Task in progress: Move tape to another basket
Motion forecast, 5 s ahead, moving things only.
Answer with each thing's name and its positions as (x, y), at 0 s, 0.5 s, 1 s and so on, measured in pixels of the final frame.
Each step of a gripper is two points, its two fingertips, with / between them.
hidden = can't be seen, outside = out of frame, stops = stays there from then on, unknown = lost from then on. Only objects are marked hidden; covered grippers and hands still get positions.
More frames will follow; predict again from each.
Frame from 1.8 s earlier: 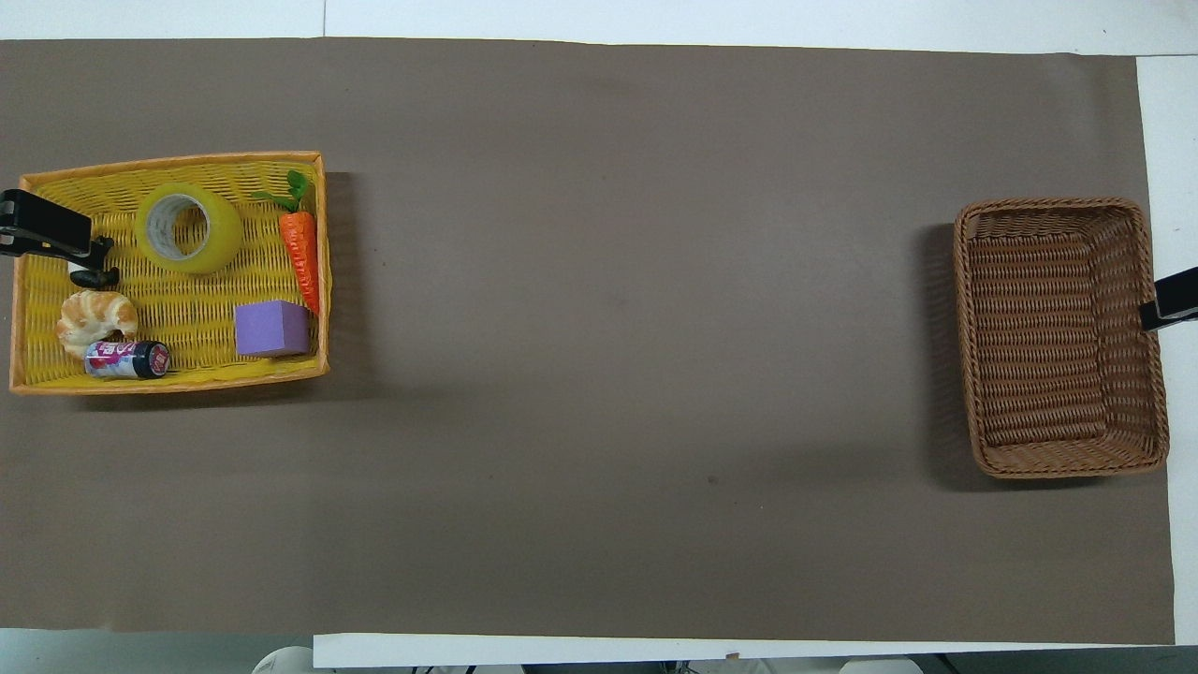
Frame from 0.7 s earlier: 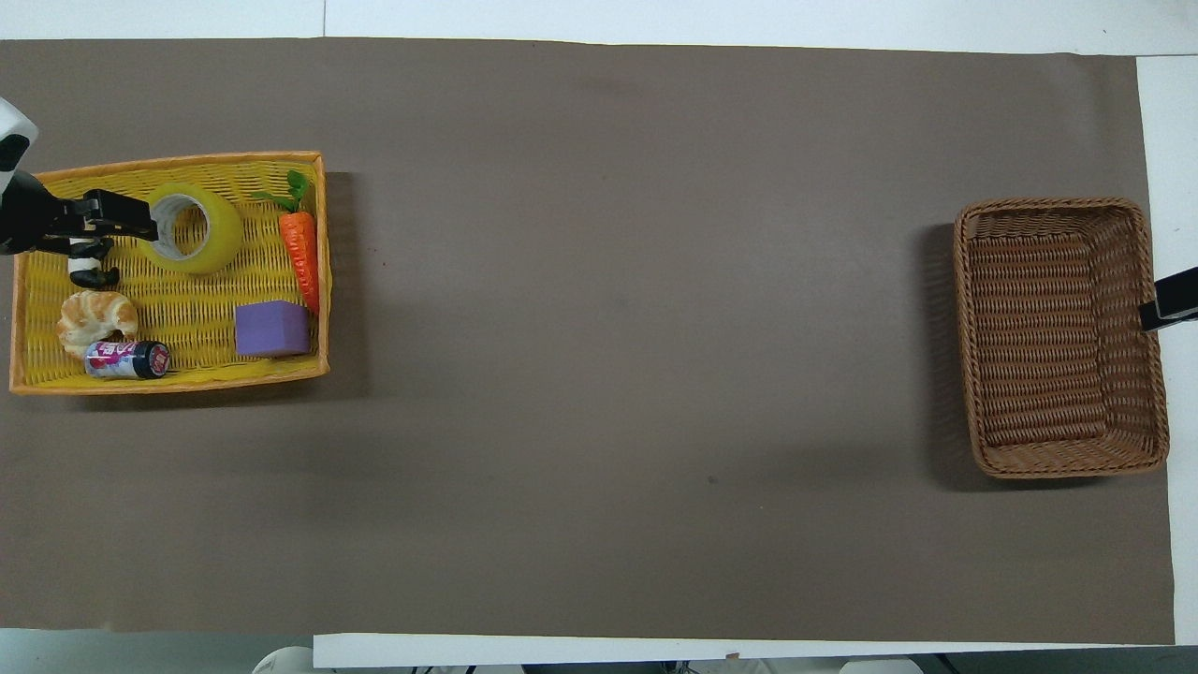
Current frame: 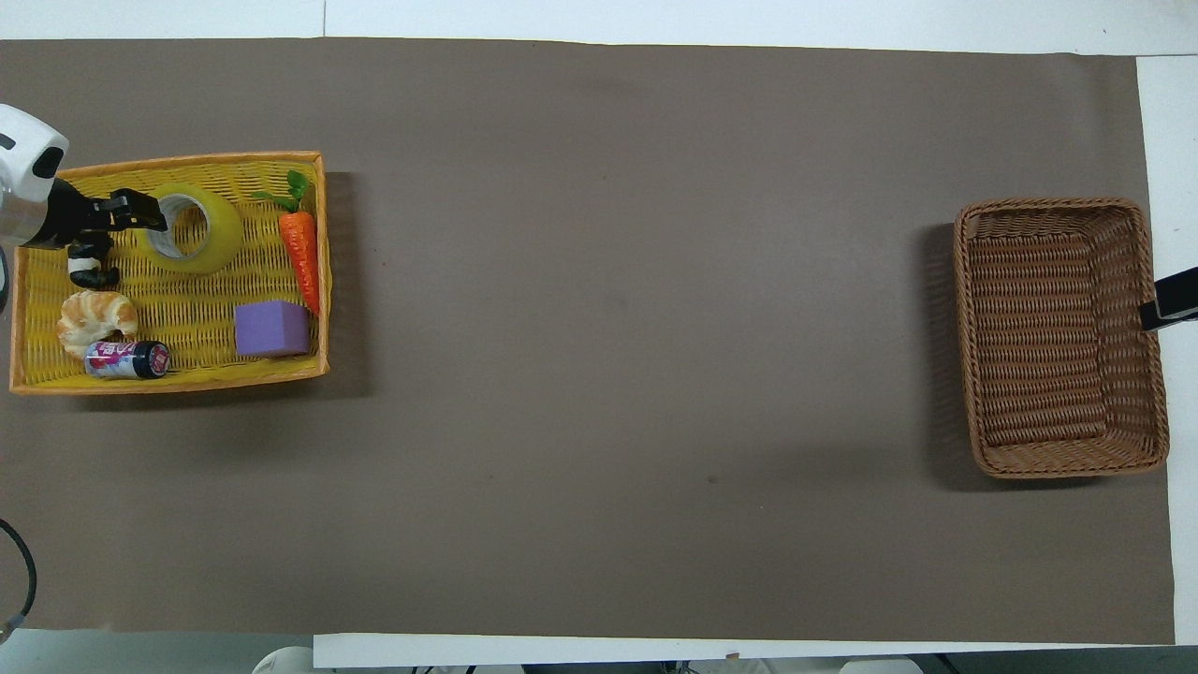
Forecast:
yellow tape roll: (189, 228) (189, 228) (184, 210) (219, 195) (374, 198) (463, 219) (474, 225) (480, 225) (492, 232) stops
robot's left gripper: (156, 222)/(104, 237) (181, 223)/(138, 235) (181, 234)/(164, 239) (163, 202)/(148, 207) (390, 224)/(374, 230) (439, 238)/(423, 245) (450, 243)/(434, 250) (456, 244)/(441, 251) (469, 251)/(453, 257) stops
robot's right gripper: outside/(1149, 318) outside/(1149, 318) outside/(1149, 318) outside/(1149, 318) outside/(1149, 318) outside/(1129, 313) (938, 270)/(907, 251) (668, 243)/(643, 212) (581, 264)/(551, 236) (562, 264)/(527, 237) (545, 262)/(514, 241)

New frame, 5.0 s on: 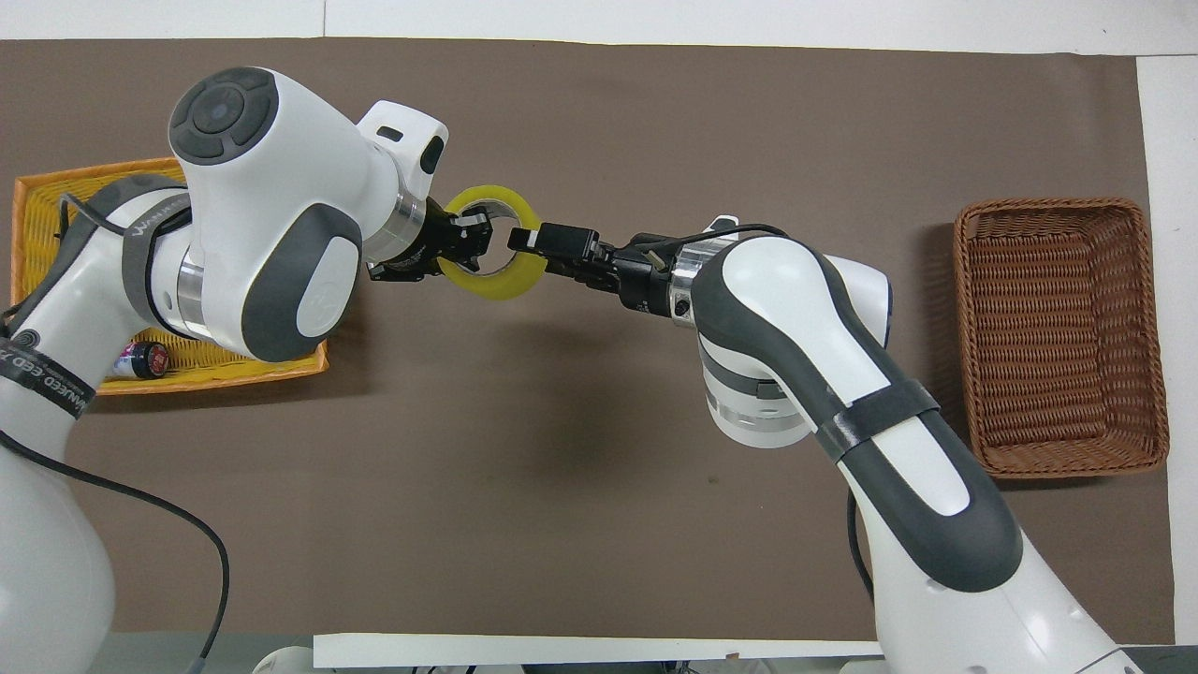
yellow tape roll: (492, 241) (491, 243) (493, 241) (505, 235) (665, 196) (994, 280) (1042, 316) (1046, 342) (1049, 352) (1064, 345) (1063, 344)
robot's left gripper: (468, 260)/(452, 267) (468, 261)/(452, 268) (478, 258)/(450, 269) (410, 194)/(333, 226) (127, 183)/(53, 210) (142, 190)/(61, 209) (52, 228)/outside (62, 234)/outside (69, 258)/outside (75, 259)/outside (53, 262)/outside
robot's right gripper: (546, 262)/(514, 241) (536, 258)/(514, 243) (536, 258)/(514, 243) (551, 249)/(530, 234) (738, 203)/(725, 190) (1058, 287)/(1054, 281) (1084, 327)/(1081, 320) (1078, 340)/(1072, 337) (1075, 349)/(1066, 346) outside/(1140, 298) outside/(1157, 312)

